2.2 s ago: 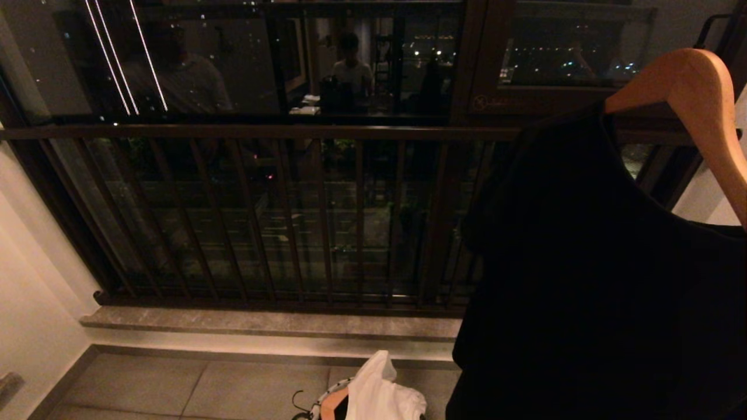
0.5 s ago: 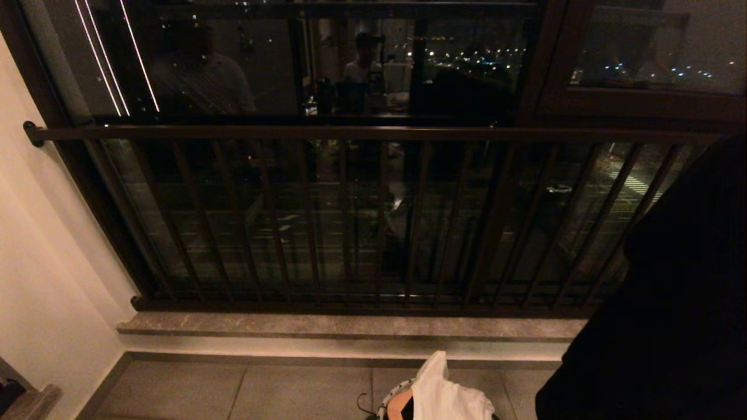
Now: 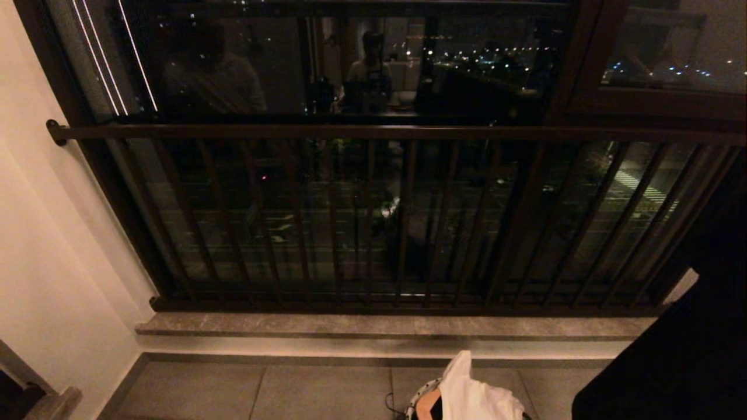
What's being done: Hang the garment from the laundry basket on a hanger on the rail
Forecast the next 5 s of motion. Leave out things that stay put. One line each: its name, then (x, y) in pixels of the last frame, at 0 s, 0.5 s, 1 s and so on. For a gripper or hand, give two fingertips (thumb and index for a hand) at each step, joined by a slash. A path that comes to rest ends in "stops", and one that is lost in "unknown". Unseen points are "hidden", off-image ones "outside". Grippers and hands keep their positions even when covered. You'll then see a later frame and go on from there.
white printed T-shirt: (479, 405) (485, 405) (486, 404) (491, 399) (497, 392) (505, 384) (515, 375) (526, 367) (532, 362) (539, 354) (547, 348)
wooden hanger: (427, 406) (433, 406) (433, 405) (436, 401) (440, 390) (444, 378) (449, 365) (453, 352) (455, 345) (459, 334) (465, 325)

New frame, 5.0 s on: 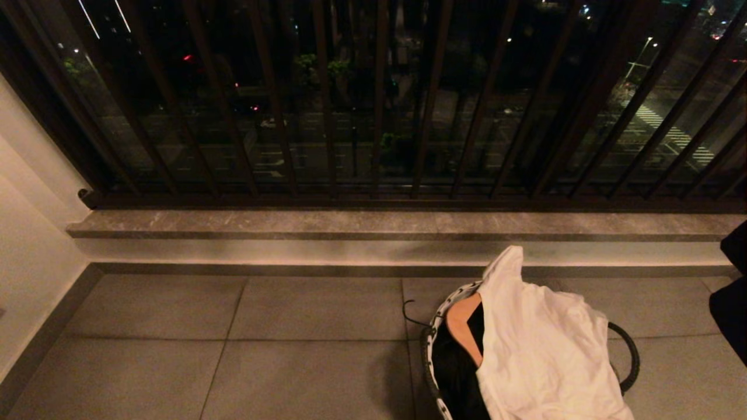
white printed T-shirt: (547, 348) (558, 341) (572, 335) (589, 330) (606, 325) (610, 323) (610, 323) (610, 323) (610, 323) (616, 319) (657, 305)
wooden hanger: (465, 325) (471, 317) (479, 309) (490, 304) (500, 299) (503, 298) (503, 297) (503, 297) (503, 297) (511, 289) (647, 238)
right gripper: outside outside outside outside outside (641, 341)/(649, 342) (555, 340)/(570, 332) (506, 350)/(537, 326) (477, 347)/(511, 321) (492, 335)/(512, 318) (609, 277)/(630, 267)

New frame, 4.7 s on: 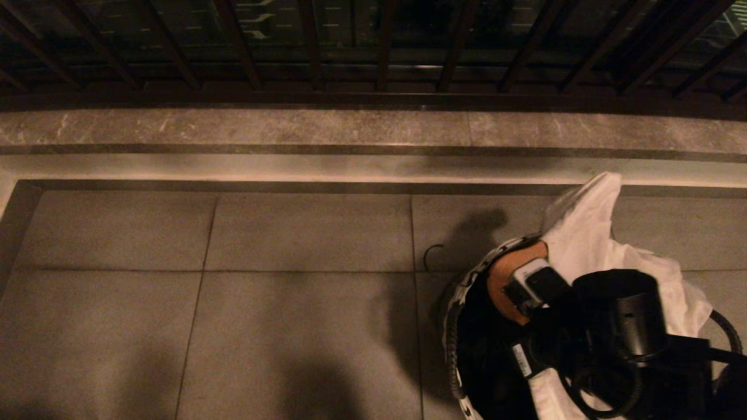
white printed T-shirt: (619, 317) (677, 299) (677, 315) (680, 341) (679, 348) (672, 348) (665, 348) (659, 350) (656, 362) (654, 374) (654, 385)
wooden hanger: (515, 286) (713, 215) hidden hidden hidden hidden hidden hidden hidden hidden hidden
right gripper: (502, 330)/(516, 317) (663, 250)/(687, 242) outside outside outside outside outside outside outside outside outside

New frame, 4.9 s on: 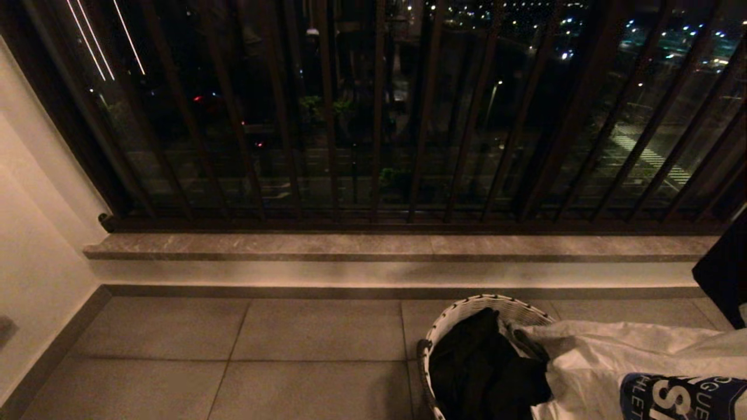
white printed T-shirt: (654, 383) (654, 392) (656, 394) (664, 394) (677, 397) (694, 382) (701, 364) (676, 331) (645, 296) (631, 270) (608, 285)
wooden hanger: hidden hidden hidden hidden hidden hidden hidden hidden hidden (721, 152) (681, 156)
right gripper: outside outside outside outside outside outside outside outside outside (731, 146)/(738, 150) (650, 160)/(643, 161)

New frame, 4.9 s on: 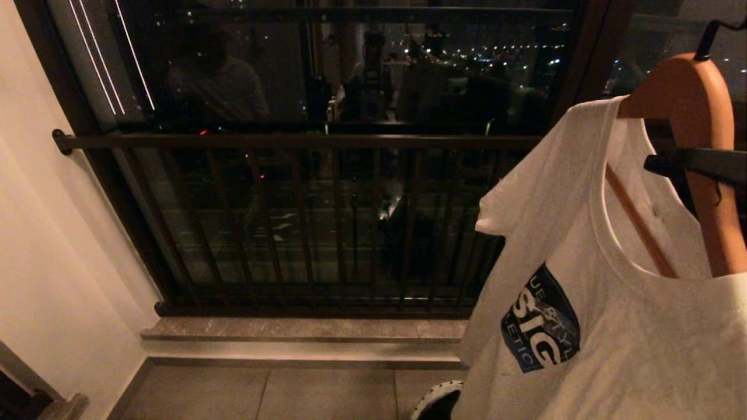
white printed T-shirt: (609, 286) (599, 281) (599, 276) (593, 278) (576, 293) (565, 303) stops
wooden hanger: (683, 157) (667, 147) (660, 136) (648, 139) (629, 157) (617, 169) stops
right gripper: (652, 161)/(644, 162) (638, 151)/(631, 153) (632, 142)/(625, 144) (622, 144)/(616, 146) outside outside outside outside outside outside outside

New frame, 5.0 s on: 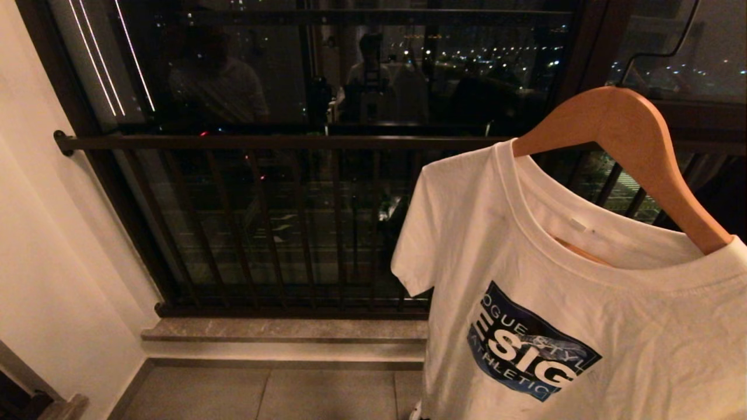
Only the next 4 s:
white printed T-shirt: (560, 303) (565, 299) (548, 290) (520, 278) (482, 275) (438, 277) (389, 272) (347, 256) (333, 254)
wooden hanger: (613, 167) (609, 164) (576, 148) (528, 124) (490, 115) (456, 112) (411, 109) (362, 107) (345, 107)
human hand: outside outside outside (53, 376)/(61, 393) (47, 370)/(56, 387) (40, 361)/(48, 377) (30, 355)/(40, 371) outside outside

